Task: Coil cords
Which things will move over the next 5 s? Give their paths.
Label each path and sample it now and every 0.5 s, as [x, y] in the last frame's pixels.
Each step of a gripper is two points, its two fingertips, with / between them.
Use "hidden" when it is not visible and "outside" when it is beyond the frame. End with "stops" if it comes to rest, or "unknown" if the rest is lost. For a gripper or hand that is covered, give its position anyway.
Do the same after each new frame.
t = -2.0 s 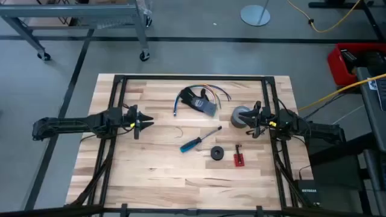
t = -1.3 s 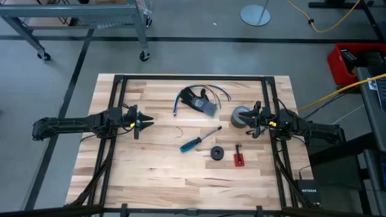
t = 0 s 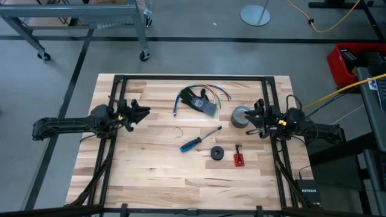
black spool of red wire: [217, 153] [217, 153] [217, 153] [217, 153] [217, 153] [217, 155] [215, 157] [204, 150] [191, 131] [184, 117] [179, 122]
robot's left gripper: [151, 109]/[150, 113] [153, 113]/[152, 115] [153, 113]/[152, 115] [153, 114]/[153, 116] [154, 115]/[154, 117] [154, 115]/[154, 117] [154, 116]/[154, 118] [154, 116]/[154, 118] [154, 114]/[154, 117] [158, 115]/[159, 118] [164, 114]/[165, 118]
robot's right gripper: [245, 116]/[245, 112] [244, 113]/[243, 110] [229, 123]/[229, 120] [226, 143]/[227, 141] [224, 152]/[224, 150] [221, 153]/[221, 151] [219, 155]/[219, 154] [209, 150]/[209, 150] [197, 131]/[197, 131] [189, 116]/[189, 116] [183, 122]/[183, 122]

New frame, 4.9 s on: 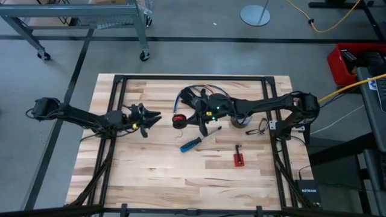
robot's left gripper: [161, 114]/[162, 118] [176, 121]/[177, 125] [171, 111]/[173, 116] [173, 118]/[174, 123] [173, 118]/[174, 123] [174, 120]/[174, 123] [174, 120]/[174, 122] [174, 118]/[174, 119] [171, 111]/[171, 111] [174, 120]/[175, 123] [174, 120]/[175, 123]

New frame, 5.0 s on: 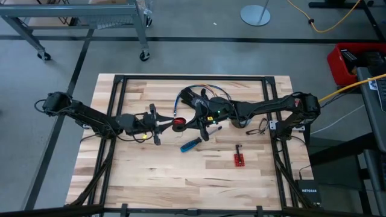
robot's left gripper: [174, 120]/[175, 123] [174, 120]/[175, 123] [174, 122]/[175, 124] [175, 121]/[175, 124] [180, 123]/[181, 126] [180, 123]/[180, 123] [179, 116]/[179, 116] [181, 110]/[181, 110] [183, 114]/[183, 115] [179, 107]/[181, 112] [176, 122]/[177, 127]

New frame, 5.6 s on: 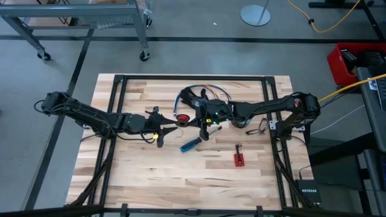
robot's left gripper: [176, 122]/[177, 127] [176, 122]/[177, 127] [176, 122]/[177, 126] [177, 124]/[177, 124] [171, 115]/[171, 115] [176, 118]/[176, 118] [177, 122]/[177, 122] [178, 123]/[178, 123] [178, 123]/[178, 123] [178, 120]/[178, 123] [177, 117]/[178, 122]
robot's right gripper: [188, 125]/[188, 125] [189, 128]/[189, 128] [186, 127]/[186, 127] [186, 126]/[186, 126] [187, 109]/[187, 109] [190, 117]/[190, 116] [190, 123]/[190, 118] [186, 123]/[186, 118] [187, 123]/[186, 122] [188, 124]/[188, 124] [191, 125]/[191, 125]

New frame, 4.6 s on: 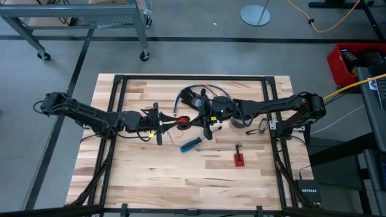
black spool of red wire: [184, 123] [186, 123] [187, 121] [188, 118] [186, 121] [185, 123] [183, 128] [178, 124] [177, 115] [176, 106] [189, 114]
robot's left gripper: [177, 119]/[178, 123] [176, 118]/[177, 123] [174, 124]/[175, 128] [174, 125]/[175, 129] [174, 125]/[175, 129] [175, 126]/[175, 127] [177, 115]/[178, 116] [178, 116]/[178, 116] [180, 116]/[180, 116] [180, 124]/[180, 124] [173, 133]/[173, 133]
robot's right gripper: [189, 124]/[189, 124] [192, 124]/[192, 124] [191, 122]/[191, 122] [193, 120]/[193, 120] [191, 122]/[191, 122] [191, 124]/[191, 124] [189, 130]/[189, 130] [185, 125]/[185, 125] [183, 119]/[183, 119] [182, 108]/[182, 108] [192, 111]/[192, 111]

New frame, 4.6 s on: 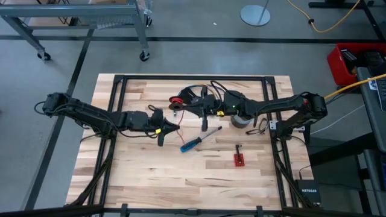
black spool of red wire: [176, 104] [192, 116] [207, 128] [194, 143] [194, 130] [195, 118] [195, 105] [194, 124] [193, 142] [185, 134] [188, 118]
robot's left gripper: [179, 128]/[179, 128] [171, 132]/[171, 132] [175, 131]/[175, 131] [178, 115]/[178, 115] [179, 108]/[179, 108] [179, 126]/[179, 126] [175, 141]/[175, 141] [174, 128]/[174, 128] [173, 105]/[173, 105] [173, 107]/[173, 107] [172, 129]/[172, 129]
robot's right gripper: [183, 106]/[183, 106] [196, 116]/[196, 116] [211, 131]/[211, 131] [200, 143]/[200, 143] [195, 137]/[195, 137] [188, 108]/[188, 108] [201, 108]/[201, 108] [210, 129]/[210, 129] [200, 145]/[200, 145] [194, 137]/[194, 137] [194, 114]/[194, 114]

